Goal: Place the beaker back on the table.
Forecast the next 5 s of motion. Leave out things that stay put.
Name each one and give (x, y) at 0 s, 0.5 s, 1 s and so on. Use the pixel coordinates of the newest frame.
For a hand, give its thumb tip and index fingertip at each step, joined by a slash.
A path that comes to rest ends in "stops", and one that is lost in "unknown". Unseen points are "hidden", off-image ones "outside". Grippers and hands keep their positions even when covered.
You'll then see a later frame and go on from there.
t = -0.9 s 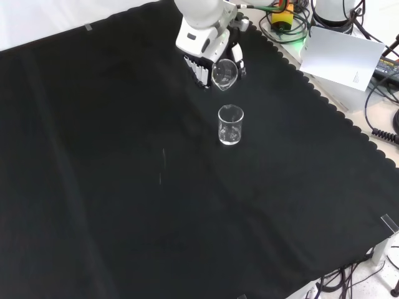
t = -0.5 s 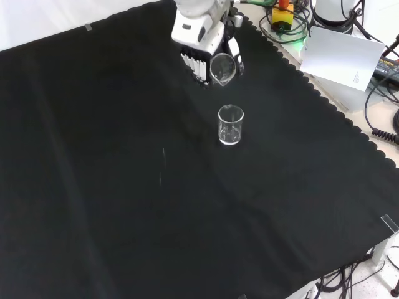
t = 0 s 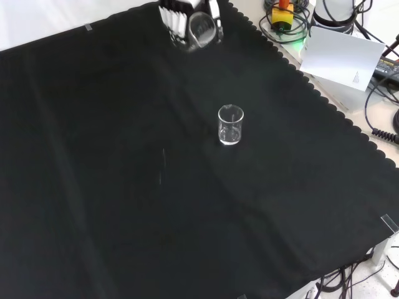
clear glass beaker: (199, 32) (181, 22) (183, 63) (186, 98) (178, 107) (173, 114) (171, 115) (169, 117) (167, 122) (165, 125) (163, 126)
five-fingered robot hand: (219, 40)/(185, 47) (204, 32)/(167, 35) (206, 68)/(169, 74) (208, 99)/(174, 109) (200, 108)/(167, 118) (194, 115)/(162, 125) (191, 116)/(160, 126) (189, 118)/(158, 128) (186, 122)/(154, 134) (184, 119)/(146, 133) (188, 115)/(146, 130)

